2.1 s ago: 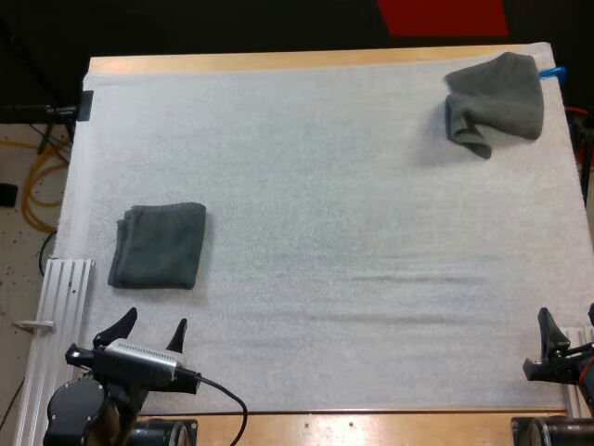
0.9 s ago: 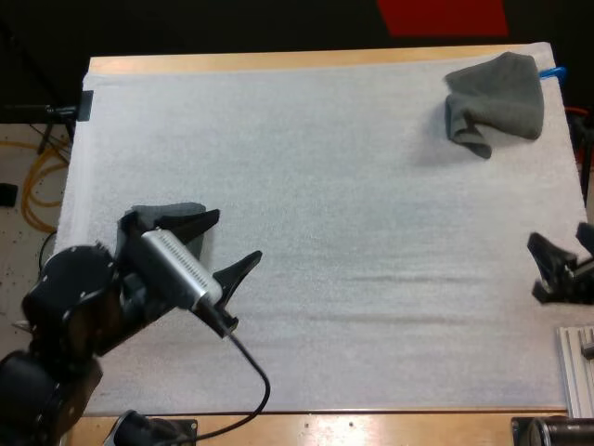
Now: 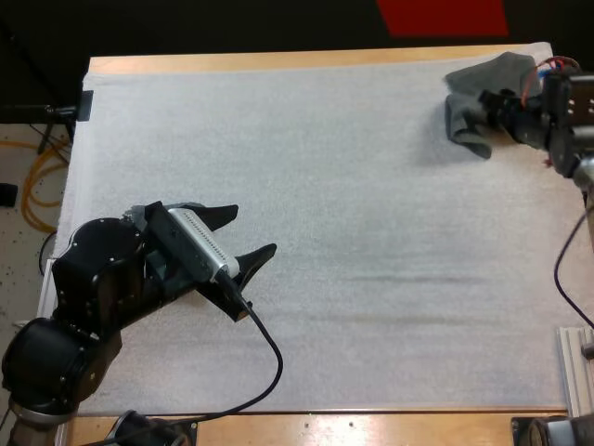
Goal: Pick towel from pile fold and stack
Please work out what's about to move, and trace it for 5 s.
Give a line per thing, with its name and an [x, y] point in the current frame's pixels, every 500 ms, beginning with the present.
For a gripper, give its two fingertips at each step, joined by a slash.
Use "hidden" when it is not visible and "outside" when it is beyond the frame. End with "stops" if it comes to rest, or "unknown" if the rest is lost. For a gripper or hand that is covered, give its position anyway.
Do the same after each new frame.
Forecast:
dark grey towel: [497, 100] [496, 101] [491, 101] [475, 96] [439, 106] [388, 179] [337, 251] [350, 253] [350, 253] [350, 252] [364, 238]
robot's left gripper: [237, 216]/[272, 248] [237, 216]/[272, 248] [237, 216]/[272, 248] [237, 216]/[272, 248] [231, 227]/[266, 259] [226, 243]/[260, 274] [226, 249]/[259, 280] [226, 249]/[259, 280] [228, 253]/[261, 283] [226, 272]/[259, 300] [226, 272]/[259, 300]
robot's right gripper: [494, 103]/[530, 110] [471, 96]/[495, 116] [480, 106]/[481, 108] [477, 57]/[478, 56] [496, 68]/[497, 68] [407, 159]/[408, 159] [375, 229]/[384, 222] [426, 242]/[461, 222] [424, 288]/[458, 264] [396, 278]/[424, 260] [418, 219]/[418, 219]

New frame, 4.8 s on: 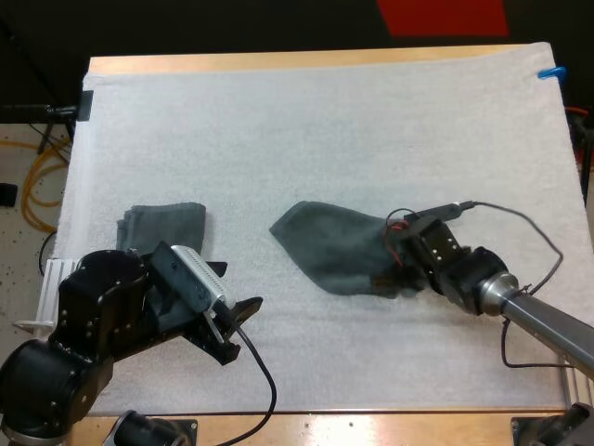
dark grey towel: [349, 250] [386, 219] [389, 221] [389, 221] [389, 221] [389, 221] [389, 221] [403, 237] [408, 242] stops
robot's left gripper: [226, 272]/[259, 300] [226, 271]/[259, 299] [226, 271]/[259, 299] [227, 270]/[260, 298] [230, 269]/[262, 296] [229, 270]/[262, 297] [229, 270]/[262, 297] [265, 239]/[295, 263] [332, 241]/[359, 259] [337, 244]/[365, 263] [336, 249]/[363, 268]
robot's right gripper: [410, 255]/[411, 255] [435, 187]/[436, 186] [439, 202]/[479, 184] [445, 259]/[483, 252] [428, 256]/[461, 262] [428, 247]/[458, 258] [438, 253]/[442, 255] [468, 285]/[470, 285] [472, 290]/[474, 290] stops

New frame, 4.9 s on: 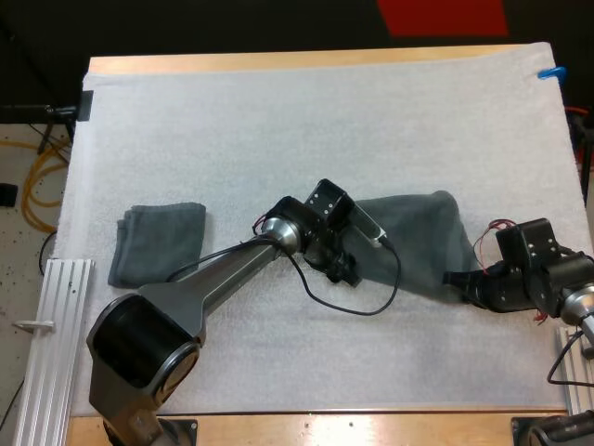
dark grey towel: [408, 243] [412, 245] [400, 230] [380, 233] [352, 275] [348, 266] [343, 258] [343, 251] [343, 246] stops
robot's left gripper: [335, 249]/[362, 268] [360, 271]/[361, 272] [352, 233]/[353, 233] [304, 225]/[304, 225] [266, 265]/[266, 265] [291, 222]/[291, 222] [292, 195]/[292, 195] [287, 166]/[306, 173] [259, 151]/[282, 163] [190, 227]/[234, 249] [188, 300]/[229, 314]
robot's right gripper: [473, 293]/[475, 293] [473, 294]/[475, 294] [485, 235]/[486, 234] [464, 214]/[466, 213] [441, 289]/[443, 288] [424, 237]/[425, 237] [418, 197]/[419, 197] [393, 164]/[424, 164] [421, 151]/[458, 140] [478, 227]/[523, 213] [490, 310]/[534, 302]

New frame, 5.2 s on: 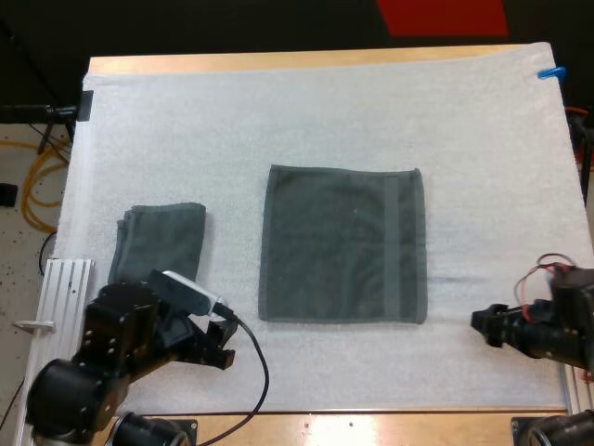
dark grey towel: [343, 246] [343, 246] [343, 246] [343, 246] [343, 246] [344, 246] [346, 250] [346, 258] [344, 253] [345, 239] [345, 233]
robot's left gripper: [197, 305]/[236, 318] [217, 312]/[252, 320] [217, 311]/[252, 319] [220, 302]/[255, 311] [250, 297]/[282, 300] [270, 307]/[299, 304] [287, 307]/[289, 307] [290, 332]/[291, 332] [297, 278]/[297, 278] [306, 234]/[307, 233] [301, 222]/[301, 222]
robot's right gripper: [476, 321]/[516, 316] [429, 317]/[460, 320] [405, 309]/[428, 317] [418, 311]/[420, 311] [419, 311]/[420, 312] [419, 312]/[420, 312] [419, 312]/[420, 312] [405, 324]/[406, 324] [405, 279]/[406, 279] [420, 245]/[421, 246] [419, 240]/[420, 240]

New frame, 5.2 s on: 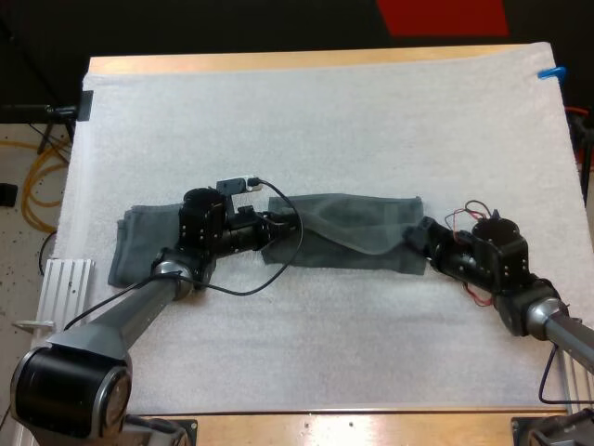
dark grey towel: [345, 232] [345, 232] [344, 232] [344, 232] [344, 232] [344, 232] [344, 232] [344, 232] [345, 233] [345, 235] [387, 231]
robot's left gripper: [305, 215]/[307, 215] [295, 199]/[303, 198] [228, 165]/[249, 175] [188, 209]/[227, 223] [208, 267]/[245, 282] [217, 252]/[251, 267] stops
robot's right gripper: [413, 232]/[421, 236] [398, 194]/[425, 194] [416, 188]/[455, 175] [451, 230]/[498, 215] [464, 259]/[513, 251] [446, 236]/[485, 238] [434, 237]/[466, 244] [419, 235]/[445, 242] [405, 237]/[426, 243] [413, 247]/[414, 248] [469, 237]/[470, 236]

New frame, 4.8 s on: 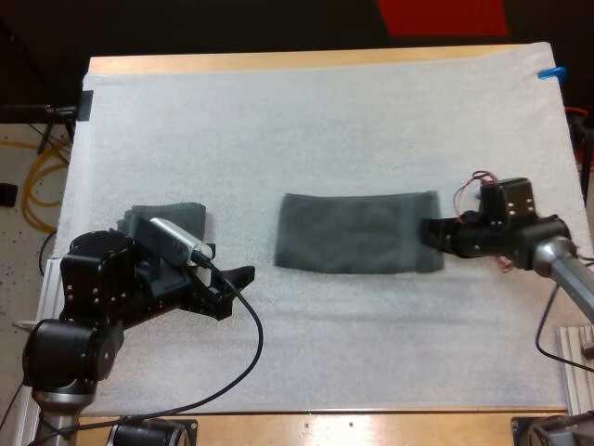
dark grey towel: [360, 233] [427, 229] [391, 232] [387, 233] [383, 233] [383, 233] [383, 233] [383, 233] [383, 233] [388, 234] [392, 234]
robot's left gripper: [217, 252]/[252, 268] [217, 252]/[252, 268] [217, 252]/[252, 268] [218, 252]/[252, 268] [218, 252]/[252, 268] [219, 238]/[253, 255] [279, 215]/[313, 221] [323, 201]/[356, 197] [342, 221]/[373, 210] [368, 236]/[397, 229] [382, 231]/[383, 230]
robot's right gripper: [434, 237]/[435, 237] [494, 216]/[496, 215] [400, 231]/[401, 231] [368, 227]/[374, 227] [343, 230]/[370, 229] [376, 214]/[411, 194] [441, 242]/[487, 215] [472, 270]/[523, 246] stops

